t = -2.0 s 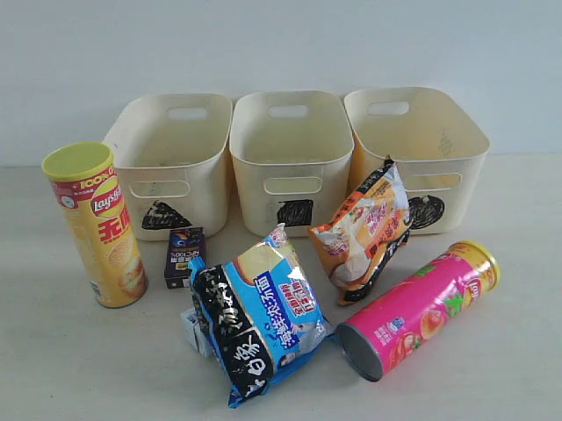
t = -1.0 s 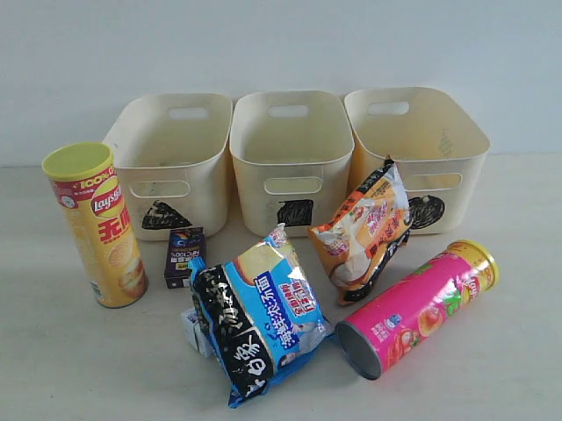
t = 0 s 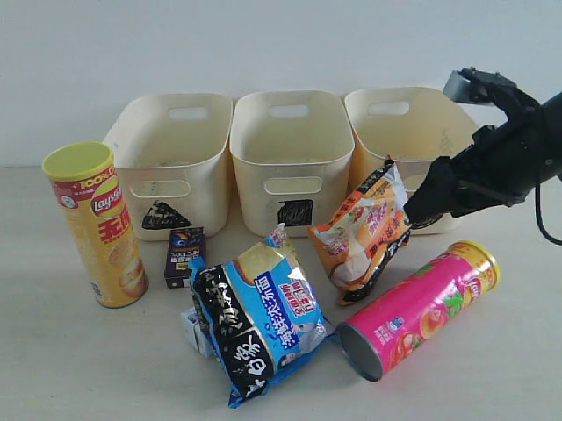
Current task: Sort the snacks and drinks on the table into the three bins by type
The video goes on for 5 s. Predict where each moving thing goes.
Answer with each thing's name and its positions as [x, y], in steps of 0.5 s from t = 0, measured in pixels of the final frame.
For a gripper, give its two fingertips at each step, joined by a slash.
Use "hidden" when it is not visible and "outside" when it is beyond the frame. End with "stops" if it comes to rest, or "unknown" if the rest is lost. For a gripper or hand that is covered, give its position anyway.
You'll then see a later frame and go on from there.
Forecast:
orange snack bag: [365, 232] [365, 232] [365, 232] [365, 232] [365, 232] [365, 233] [365, 234] [365, 235] [363, 233] [360, 225] [357, 216]
pink chip can: [418, 310] [418, 310] [418, 310] [418, 310] [418, 310] [418, 310] [418, 310] [418, 310] [420, 312] [424, 315] [429, 319]
robot's right gripper: [406, 214]/[440, 210] [403, 235]/[433, 220] [366, 194]/[366, 154] [365, 206]/[353, 158] [324, 131]/[360, 113] [315, 157]/[378, 153] [318, 171]/[381, 176] [337, 217]/[397, 215] [354, 235]/[393, 231] [363, 235]/[385, 233] [354, 198]/[378, 196]

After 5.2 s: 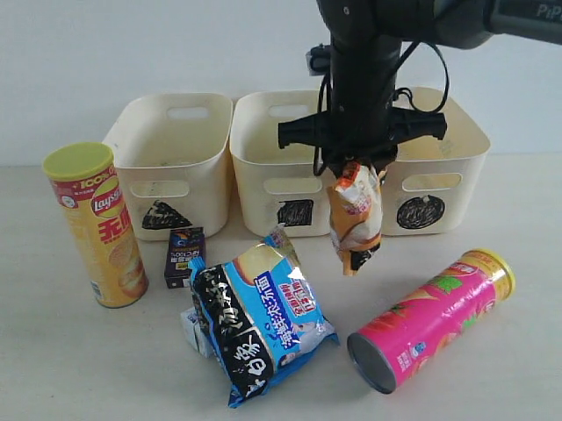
orange snack bag: [356, 213] [381, 130] [424, 88] [427, 84] [410, 130] [413, 148] [419, 147] stops
pink chip can: [430, 320] [411, 303] [415, 307] [418, 310] stops
robot's right gripper: [343, 180]/[369, 179] [358, 99]/[386, 94] [407, 47]/[432, 39] [402, 70]/[422, 65] [395, 110]/[412, 105] [378, 101]/[428, 87] [418, 66]/[419, 66] [430, 105]/[430, 105] [383, 196]/[383, 196] [312, 278]/[352, 259] [301, 291]/[335, 270]

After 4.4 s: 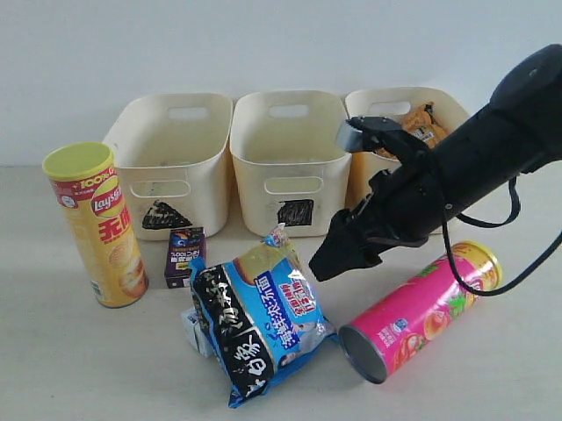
blue and black noodle bag: [258, 316] [258, 316] [258, 316] [259, 317] [253, 326] [250, 329] [250, 330] [249, 324] [246, 255] [294, 169] [374, 83]
robot's right gripper: [312, 273]/[351, 254] [304, 296]/[338, 274] [287, 305]/[318, 278] [277, 326]/[303, 296] [271, 334]/[292, 302] [263, 338]/[283, 307] [263, 352]/[280, 322] [265, 343]/[275, 327] [260, 286]/[270, 269] [306, 186]/[331, 176] [382, 103]/[410, 99]

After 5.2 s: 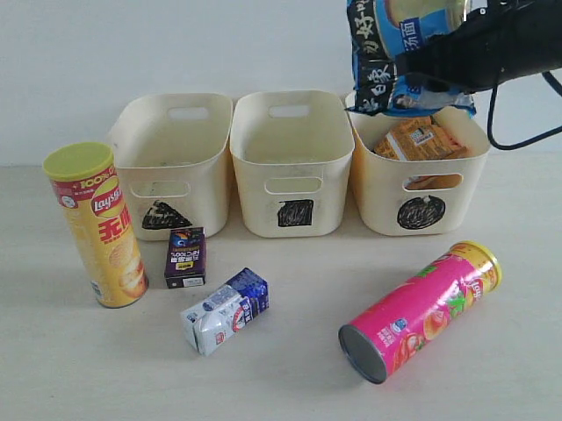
orange snack bag: [419, 147] [419, 147] [420, 151] [426, 155] stops
blue and black noodle bag: [408, 46] [412, 61] [413, 84] [399, 129] [396, 137] stops
robot's right gripper: [405, 77]/[436, 74] [407, 83]/[435, 81] [408, 101]/[435, 102] [398, 97]/[443, 109] [395, 77]/[443, 79] [408, 75]/[408, 75] [409, 107]/[409, 107] [371, 176]/[371, 176] [256, 279]/[256, 279] [220, 285]/[220, 285] [224, 298]/[218, 289]

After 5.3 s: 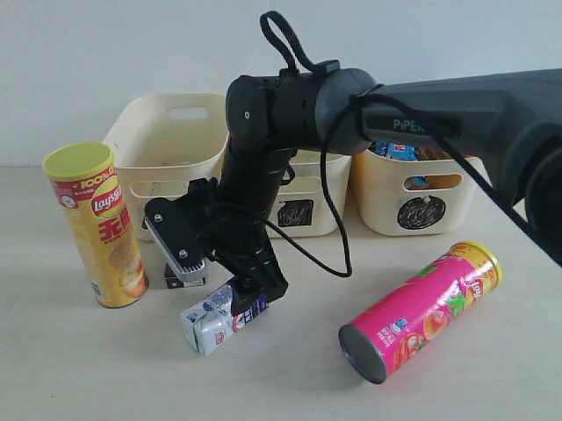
white and blue milk carton: [225, 311] [224, 311] [223, 308] [231, 278] [244, 210] [262, 157] [279, 105] [284, 156] [276, 166] stops
robot's right gripper: [234, 313]/[199, 263] [243, 331]/[209, 283] [239, 329]/[219, 300] [247, 306]/[230, 276] [239, 238]/[248, 204] [267, 156]/[294, 135] [275, 108]/[304, 94] [275, 120]/[311, 104] [286, 117]/[319, 101] [297, 129]/[297, 129] [224, 179]/[224, 179]

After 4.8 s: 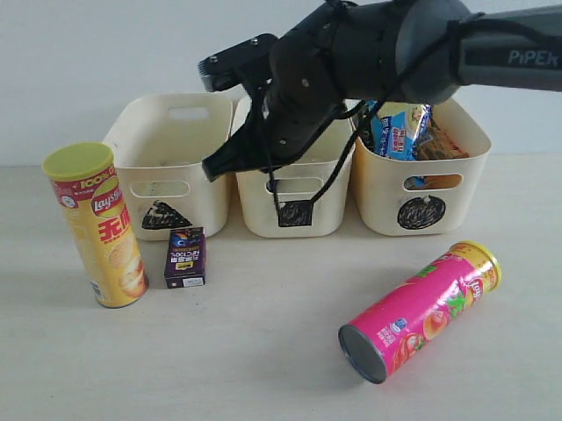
dark purple juice box: [185, 257] [185, 257] [185, 257] [185, 257] [185, 257] [187, 256] [189, 256] [190, 257] [209, 262] [217, 219] [218, 175]
robot's right gripper: [262, 164]/[262, 164] [191, 200]/[210, 193] [151, 266]/[213, 241] [145, 274]/[204, 251] [158, 287]/[206, 265] [171, 280]/[218, 264] [174, 274]/[223, 260] [171, 271]/[217, 257] [188, 276]/[222, 265] [187, 262]/[223, 245] [255, 156]/[292, 146]

